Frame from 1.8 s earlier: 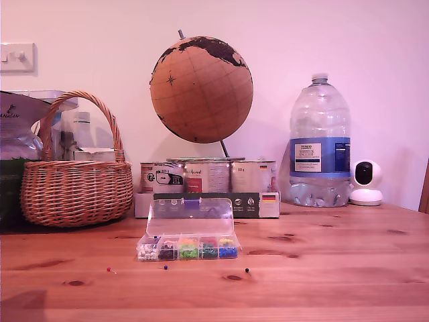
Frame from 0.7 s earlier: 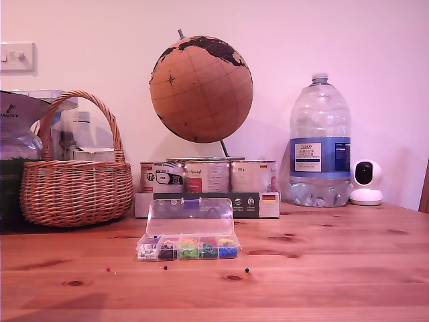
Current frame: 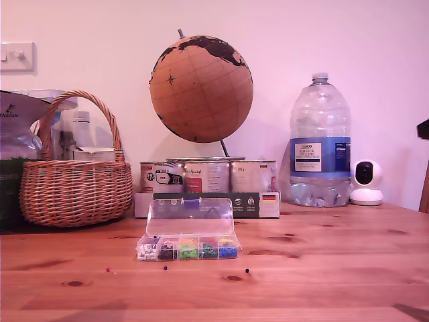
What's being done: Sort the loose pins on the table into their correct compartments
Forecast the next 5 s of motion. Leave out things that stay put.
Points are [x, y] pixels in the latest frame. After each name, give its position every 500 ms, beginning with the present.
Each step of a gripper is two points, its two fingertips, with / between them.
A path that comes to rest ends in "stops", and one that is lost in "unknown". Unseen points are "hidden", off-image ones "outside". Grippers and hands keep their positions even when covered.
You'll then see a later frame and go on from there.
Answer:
robot's left gripper: outside outside [15, 78]/[16, 78] [30, 144]/[30, 144] [64, 175]/[62, 178] [85, 182]/[76, 189] [114, 220]/[99, 229] [97, 237]/[79, 247] [107, 244]/[90, 254] [109, 251]/[92, 261] [116, 256]/[98, 265]
robot's right gripper: [427, 138]/[428, 138] [427, 160]/[427, 161] [398, 73]/[399, 73] [372, 156]/[373, 157] [347, 181]/[348, 181] [331, 174]/[331, 175] [319, 158]/[319, 158] [290, 199]/[291, 199] [281, 186]/[282, 186] stops

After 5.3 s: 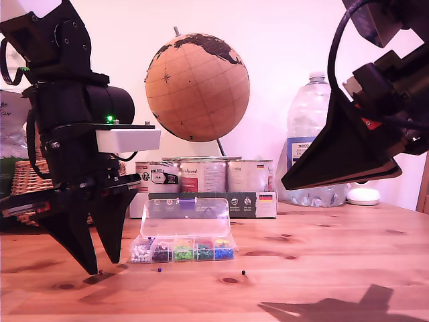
robot's left gripper: [114, 266]/[96, 276] [112, 269]/[96, 277] [106, 273]/[99, 277] [103, 274]/[100, 276] [101, 275]/[100, 275] [99, 272]/[98, 272] [114, 242]/[113, 243] [159, 197]/[158, 197] [176, 187]/[176, 188] [198, 196]/[197, 197] [203, 221]/[203, 221]

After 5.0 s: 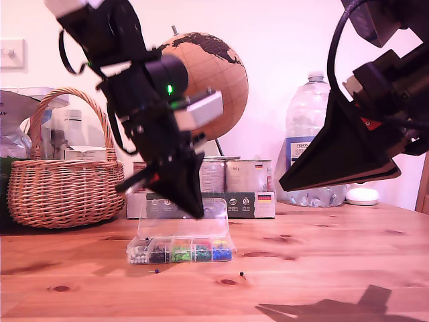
robot's left gripper: [203, 221]/[203, 221] [211, 227]/[210, 227] [206, 238]/[206, 238] [203, 238]/[202, 238] [205, 235]/[201, 240] [202, 238]/[202, 238] [199, 176]/[198, 176] [181, 178]/[181, 178] [168, 219]/[168, 219] [143, 222]/[142, 223] [156, 217]/[155, 218]
robot's right gripper: [281, 188]/[282, 188] [282, 188]/[282, 188] [282, 189]/[282, 189] [282, 189]/[282, 189] [282, 189]/[282, 189] [283, 190]/[283, 190] [283, 191]/[284, 191] [283, 191]/[284, 191] [284, 192]/[284, 192] [289, 199]/[289, 199] [292, 200]/[292, 200]

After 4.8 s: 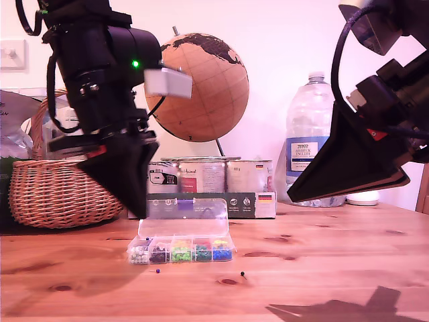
robot's left gripper: [143, 221]/[142, 221] [164, 218]/[156, 223] [162, 224]/[153, 229] [167, 235]/[159, 240] [167, 251]/[158, 257] [166, 259]/[157, 265] [165, 262]/[157, 269] [162, 270]/[153, 276] [160, 271]/[154, 276] [157, 274]/[154, 277] [156, 276]/[156, 277]

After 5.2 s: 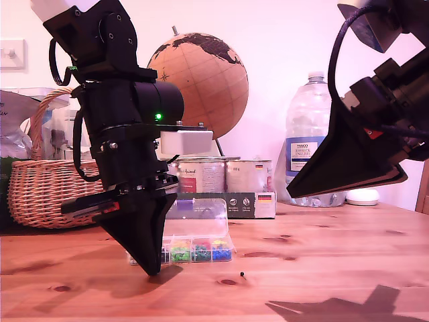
robot's left gripper: [156, 276]/[155, 277] [153, 276]/[153, 276] [150, 268]/[149, 268] [143, 242]/[143, 242] [132, 230]/[131, 230] [146, 218]/[146, 218] [150, 217]/[150, 218] [148, 230]/[148, 230] [148, 237]/[147, 237] stops

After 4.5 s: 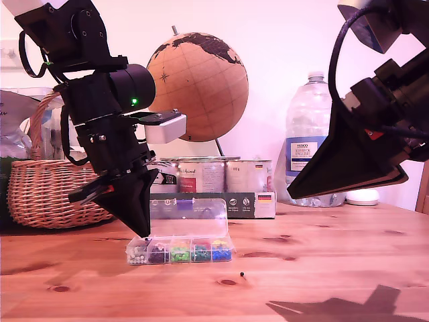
robot's left gripper: [147, 238]/[147, 238] [148, 236]/[145, 239] [149, 228]/[149, 228] [155, 169]/[155, 169] [185, 137]/[185, 137] [192, 98]/[192, 97] [166, 149]/[166, 149] [151, 200]/[151, 200] [145, 209]/[145, 209] stops
robot's right gripper: [290, 196]/[291, 196] [290, 196]/[291, 196] [290, 196]/[291, 196] [294, 202]/[294, 202] [290, 201]/[291, 201] [279, 220]/[279, 220] [257, 173]/[262, 175] [250, 212]/[261, 215] [244, 234]/[259, 236] [239, 248]/[254, 248] [235, 259]/[249, 259]

